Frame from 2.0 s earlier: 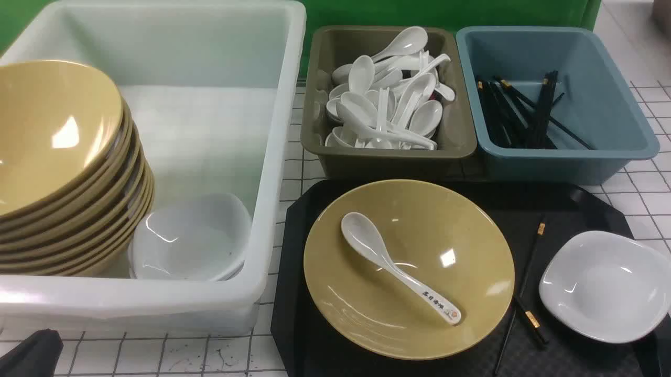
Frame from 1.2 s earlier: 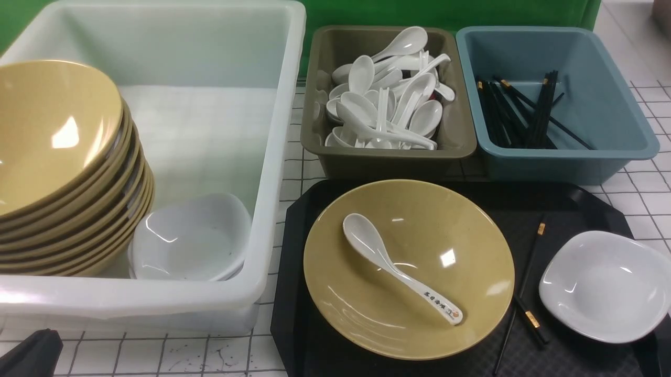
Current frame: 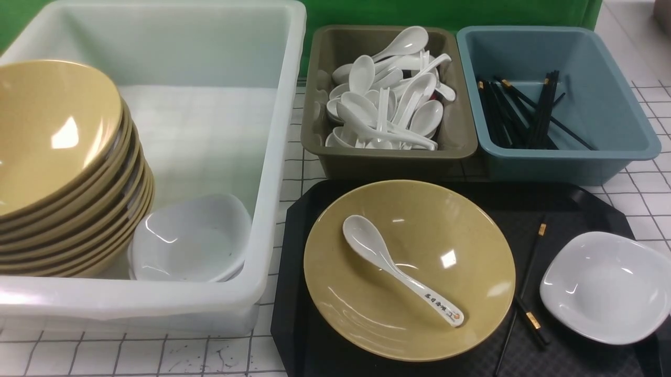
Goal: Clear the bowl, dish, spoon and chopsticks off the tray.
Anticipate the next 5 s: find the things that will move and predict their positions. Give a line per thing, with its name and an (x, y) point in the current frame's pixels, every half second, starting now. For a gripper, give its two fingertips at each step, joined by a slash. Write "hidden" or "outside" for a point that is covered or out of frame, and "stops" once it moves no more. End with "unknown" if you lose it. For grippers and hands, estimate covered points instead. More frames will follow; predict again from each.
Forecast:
white soup spoon: (398, 268) (398, 268) (402, 252) (419, 170) (436, 89) (396, 67) (407, 111) stops
large tan bowl: (409, 269) (409, 269) (409, 269) (409, 269) (409, 269) (409, 269) (409, 269) (413, 274) (412, 217) (31, 29) (29, 123)
robot's left gripper: outside (97, 108)/(98, 108) (393, 251)/(406, 261) (402, 267)/(396, 312) (449, 238)/(449, 240) (411, 44)/(423, 53) (384, 133)/(411, 159) (359, 213)/(371, 230) (357, 122)/(359, 123) outside outside
robot's right gripper: outside outside outside (641, 339)/(644, 337) (641, 324)/(644, 322) (641, 319)/(644, 316) (640, 319)/(644, 316) (640, 320)/(644, 317) (640, 320)/(644, 317) (639, 318)/(643, 315) (629, 323)/(643, 319)

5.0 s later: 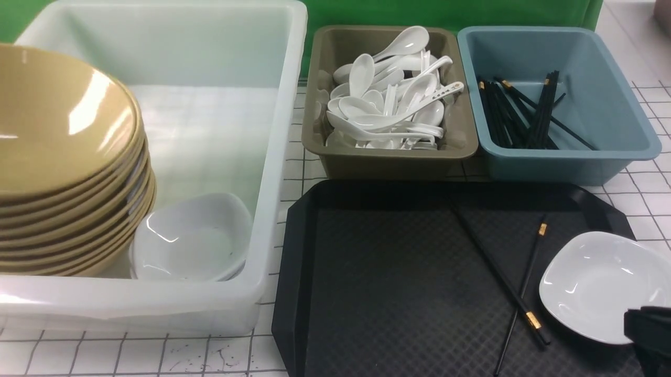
large tan bowl: (29, 123) (21, 108) (18, 121) (21, 127) stops
small white dish: (607, 287) (606, 288) (585, 308) (584, 311) (576, 292) (533, 242) (430, 139) (206, 186) (202, 204) (198, 223) (196, 230)
black chopstick with gold band: (520, 296) (520, 296) (520, 296) (520, 296) (520, 296) (505, 293) (496, 292) (496, 292) (496, 292) (496, 292) (498, 275)
black chopstick with gold band: (500, 278) (500, 278) (498, 278) (498, 278) (498, 278) (489, 278) (473, 284) stops
robot's right gripper: (629, 323)/(643, 319) (621, 351)/(670, 363) (577, 319)/(612, 335) (592, 314)/(641, 327) (579, 320)/(628, 339) (579, 276)/(587, 279) (440, 99)/(446, 98) (241, 176)/(254, 173) (380, 161)/(416, 139) (487, 270)/(513, 262) (480, 283)/(501, 277)

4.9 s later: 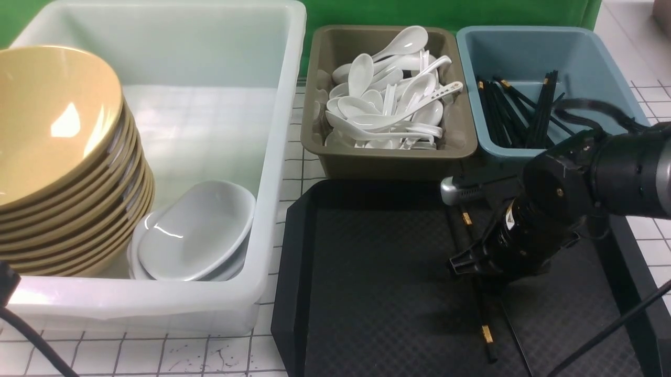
black chopstick with gold band: (496, 292) (506, 205) (512, 148) (509, 137) (506, 125) stops
black chopstick with gold band: (472, 285) (467, 284) (463, 284) (463, 284) (463, 284) (466, 177) (479, 106) (497, 121) stops
robot's right gripper: (479, 283)/(503, 276) (496, 280)/(501, 278) outside (532, 92)/(551, 89) (468, 297)/(486, 286) (464, 306)/(470, 302) (507, 39)/(514, 37) (544, 54)/(564, 50) (627, 149)/(630, 148) (630, 306)/(633, 304) outside

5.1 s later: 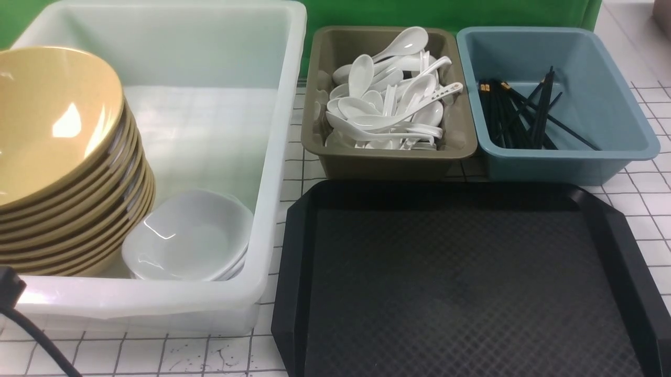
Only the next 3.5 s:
robot's left gripper: outside outside outside outside/(6, 294) (45, 340)/(45, 340) stops

